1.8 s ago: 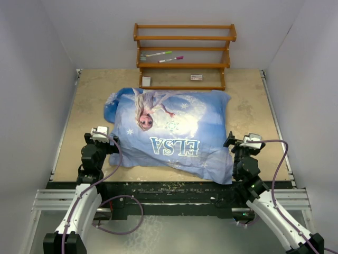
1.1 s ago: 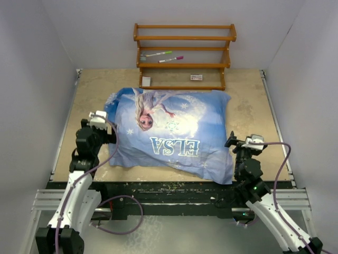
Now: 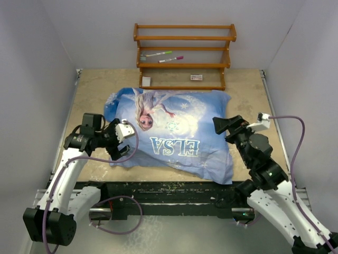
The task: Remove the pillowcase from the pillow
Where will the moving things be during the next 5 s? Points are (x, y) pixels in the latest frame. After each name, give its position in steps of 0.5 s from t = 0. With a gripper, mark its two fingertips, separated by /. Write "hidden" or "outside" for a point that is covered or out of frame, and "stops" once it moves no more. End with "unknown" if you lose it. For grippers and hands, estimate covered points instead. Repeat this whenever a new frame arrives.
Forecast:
blue and pink Elsa pillowcase: (171, 132) (171, 132) (170, 133) (164, 140) (160, 143) (153, 137) (155, 129) (158, 115) (158, 107) (153, 109) (144, 117)
robot's left gripper: (121, 136)/(128, 153) (129, 136)/(133, 154) (128, 139)/(128, 139) (122, 135)/(122, 135) (122, 137)/(122, 137) (115, 116)/(124, 134) (103, 117)/(115, 141) (100, 137)/(110, 160) (112, 113)/(124, 130) (92, 78)/(92, 78) (72, 69)/(72, 69)
robot's right gripper: (213, 118)/(227, 125) (177, 139)/(195, 136) (165, 157)/(183, 145) (150, 164)/(163, 146) (145, 161)/(153, 143) (145, 131)/(145, 130) (153, 113)/(154, 112) (170, 98)/(171, 98) (162, 98)/(162, 97) (171, 96)/(171, 96) (170, 111)/(171, 110)

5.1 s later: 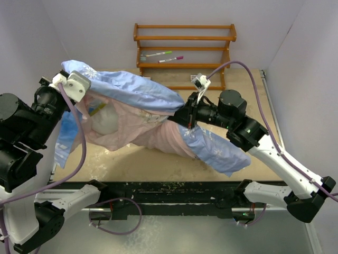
blue and pink Elsa pillowcase: (143, 119) (148, 136) (153, 134) (170, 129) (167, 133) (152, 111) (159, 120) (161, 126) (160, 129) (120, 97) (98, 93)
white and yellow pillow: (140, 119) (142, 135) (147, 132) (163, 126) (161, 130) (145, 110) (153, 119) (155, 125) (155, 128) (113, 96) (92, 91)
robot's left gripper: (74, 71)/(74, 71) (101, 83)/(105, 86) (116, 65)/(135, 84) (48, 70)/(72, 80) (86, 97)/(101, 118) (85, 83)/(99, 104) (102, 101)/(112, 125) (106, 101)/(114, 124) (116, 109)/(121, 130) (106, 104)/(106, 104) (87, 71)/(87, 71)
robot's right gripper: (168, 115)/(168, 114) (162, 128)/(162, 127) (161, 126)/(162, 125) (177, 106)/(177, 106) (167, 108)/(168, 107) (159, 102)/(160, 101) (160, 116)/(160, 115) (166, 123)/(166, 122) (165, 127)/(165, 126) (163, 113)/(175, 96) (135, 84)/(155, 63)

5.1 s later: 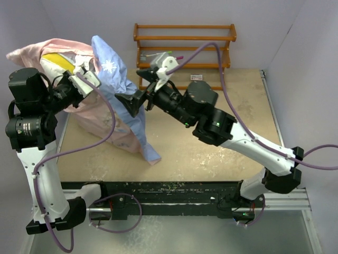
blue and pink Elsa pillowcase: (96, 95) (102, 107) (103, 112) (103, 116) (103, 116) (101, 111) (98, 105) (100, 106) (106, 108) (104, 111) (105, 113)
white and yellow pillow: (91, 93) (97, 105) (98, 109) (99, 112) (98, 112) (97, 107) (95, 102) (97, 103) (102, 105) (97, 105) (100, 107)
robot's left gripper: (92, 81)/(92, 81) (97, 92)/(97, 92) (99, 100)/(99, 100) (100, 102)/(100, 102) (97, 98)/(97, 98) (94, 91)/(94, 91) (88, 84)/(88, 84) (90, 87)/(90, 87) (93, 90)/(93, 90) (80, 83)/(80, 83) (89, 88)/(89, 88)
robot's right gripper: (117, 92)/(137, 71) (115, 92)/(132, 77) (104, 95)/(121, 80) (142, 83)/(144, 81) (159, 102)/(159, 102) (164, 111)/(170, 107) (131, 124)/(149, 108) (141, 99)/(142, 98) (173, 93)/(173, 93) (186, 123)/(186, 123) (148, 96)/(161, 87)

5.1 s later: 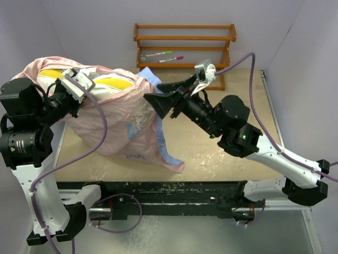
blue and pink Elsa pillowcase: (106, 113) (107, 114) (108, 116) (108, 117) (114, 122) (126, 129) (124, 126) (123, 128) (128, 128) (143, 126) (152, 127)
white and yellow pillow: (100, 107) (102, 109) (102, 110) (102, 110) (108, 115) (116, 120) (114, 117) (115, 118) (122, 119) (141, 117) (150, 118)
robot's left gripper: (89, 89)/(89, 89) (90, 92)/(90, 92) (92, 93)/(92, 93) (92, 91)/(92, 91) (96, 94)/(96, 94) (95, 96)/(95, 96) (90, 93)/(90, 93) (97, 98)/(97, 98) (93, 95)/(96, 98) (73, 78)/(96, 97) (82, 67)/(97, 79)
robot's right gripper: (144, 95)/(156, 86) (152, 122)/(166, 111) (152, 112)/(152, 111) (172, 130)/(172, 130) (162, 124)/(170, 121) (165, 86)/(180, 70) (112, 107)/(129, 86) (126, 101)/(144, 77) (124, 97)/(124, 96) (168, 97)/(169, 96) (173, 98)/(173, 97)

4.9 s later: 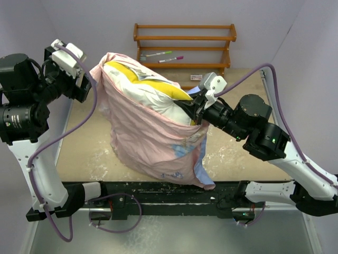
blue and pink Elsa pillowcase: (152, 127) (152, 128) (156, 132) (164, 139) (161, 134) (150, 123) (142, 136) (143, 143) (147, 146) (148, 139) (149, 135)
white and yellow pillow: (150, 117) (149, 119) (153, 123) (161, 130) (156, 122) (141, 113) (136, 132) (140, 139) (145, 139) (143, 130) (138, 122)
robot's left gripper: (73, 66)/(94, 81) (86, 75)/(95, 82) (91, 84)/(92, 84) (93, 97)/(93, 97) (89, 85)/(101, 98) (80, 67)/(101, 92) (86, 73)/(101, 94) (106, 110)/(108, 113) (107, 117)/(109, 120) (64, 65)/(89, 86) (100, 100)/(114, 130)
robot's right gripper: (175, 98)/(176, 97) (173, 99)/(173, 98) (175, 103)/(175, 102) (185, 106)/(185, 104) (182, 102)/(183, 101) (160, 86)/(161, 84) (150, 112)/(150, 111) (169, 125)/(169, 123) (180, 119)/(180, 117) (175, 107)/(175, 105) (156, 97)/(157, 96)

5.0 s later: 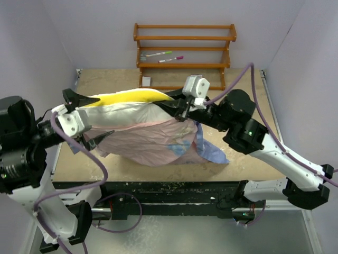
blue and pink Elsa pillowcase: (149, 135) (143, 138) (138, 137) (136, 137) (133, 135) (125, 128) (127, 132) (119, 135) (121, 144) (128, 142) (128, 151)
white and yellow pillow: (138, 122) (134, 125) (125, 123) (124, 125) (122, 124) (115, 113) (118, 121) (115, 123) (117, 115) (118, 107) (121, 128)
robot's left gripper: (101, 99)/(115, 128) (103, 99)/(114, 123) (108, 109)/(108, 109) (106, 110)/(106, 110) (104, 106)/(104, 106) (103, 96)/(103, 96) (105, 109)/(105, 109) (105, 104)/(105, 104) (98, 86)/(98, 86) (98, 82)/(98, 82) (109, 108)/(109, 108)
robot's right gripper: (151, 96)/(152, 95) (139, 103)/(139, 102) (153, 104)/(166, 84) (179, 129)/(188, 116) (179, 133)/(179, 133) (190, 138)/(192, 137) (171, 128)/(171, 127) (180, 142)/(180, 142) (184, 146)/(184, 146) (180, 118)/(193, 115) (124, 106)/(141, 79)

